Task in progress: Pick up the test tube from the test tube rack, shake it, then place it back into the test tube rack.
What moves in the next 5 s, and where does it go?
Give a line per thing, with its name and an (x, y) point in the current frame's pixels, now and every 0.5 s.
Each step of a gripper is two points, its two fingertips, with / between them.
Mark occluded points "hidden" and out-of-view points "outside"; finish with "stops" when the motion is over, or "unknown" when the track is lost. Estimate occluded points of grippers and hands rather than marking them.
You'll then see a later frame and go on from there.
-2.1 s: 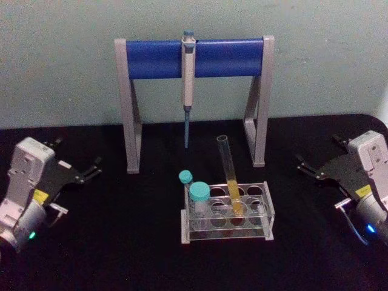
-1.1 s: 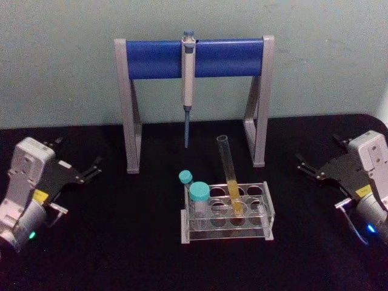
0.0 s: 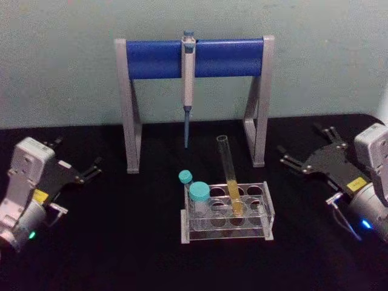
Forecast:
glass test tube with yellow liquid: (230, 177) (230, 177) (230, 177) (230, 177) (230, 177) (230, 177) (230, 177) (230, 177) (231, 177) (232, 176) (236, 164)
robot's right gripper: (280, 147)/(314, 124) (244, 158)/(273, 128) (223, 160)/(250, 131) (214, 162)/(239, 136) (212, 163)/(237, 139) (212, 166)/(237, 141) (212, 165)/(237, 141) (217, 159)/(231, 145) (222, 156)/(228, 150) (222, 156)/(228, 150) (230, 141)/(237, 136)

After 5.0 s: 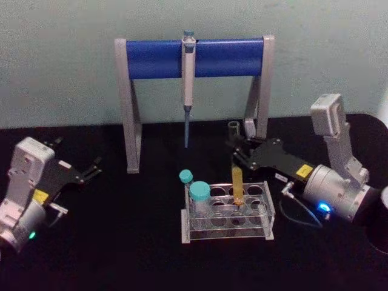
glass test tube with yellow liquid: (236, 164) (243, 144) (250, 126) (241, 133) (261, 144) (272, 127) (264, 127) (250, 140) (263, 151) (273, 141) (262, 143)
robot's right gripper: (230, 141)/(237, 136) (241, 119)/(247, 114) (248, 105)/(256, 100) (239, 113)/(245, 107) (258, 123)/(264, 116) (268, 108)/(276, 101) (257, 97)/(265, 92) (245, 117)/(250, 111) (270, 136)/(275, 129) (273, 122)/(279, 115) (249, 112)/(255, 106)

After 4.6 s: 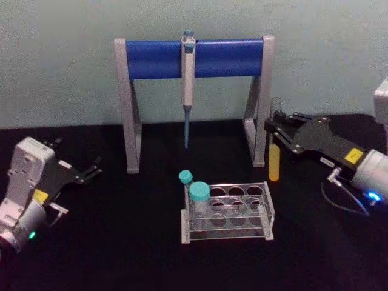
glass test tube with yellow liquid: (275, 139) (258, 144) (241, 149) (259, 145) (269, 125) (257, 136) (246, 148) (245, 147) (242, 151) (239, 157) (235, 163)
robot's right gripper: (269, 120)/(276, 113) (242, 114)/(249, 107) (238, 127)/(243, 120) (269, 129)/(274, 122) (264, 104)/(271, 98) (238, 110)/(243, 103) (242, 125)/(247, 118) (241, 126)/(247, 119) (239, 130)/(244, 124) (234, 137)/(239, 130) (230, 142)/(235, 136)

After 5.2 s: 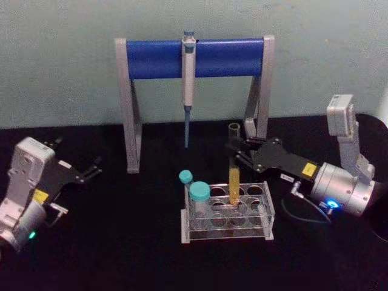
glass test tube with yellow liquid: (234, 165) (232, 171) (232, 175) stops
robot's right gripper: (229, 145)/(234, 139) (226, 151)/(231, 145) (224, 156)/(229, 150) (224, 157)/(229, 151) (224, 157)/(229, 151) (219, 161)/(232, 145) (216, 167)/(236, 141) (218, 163)/(238, 136) (246, 126)/(275, 105) (269, 145)/(300, 131) (270, 152)/(300, 138)

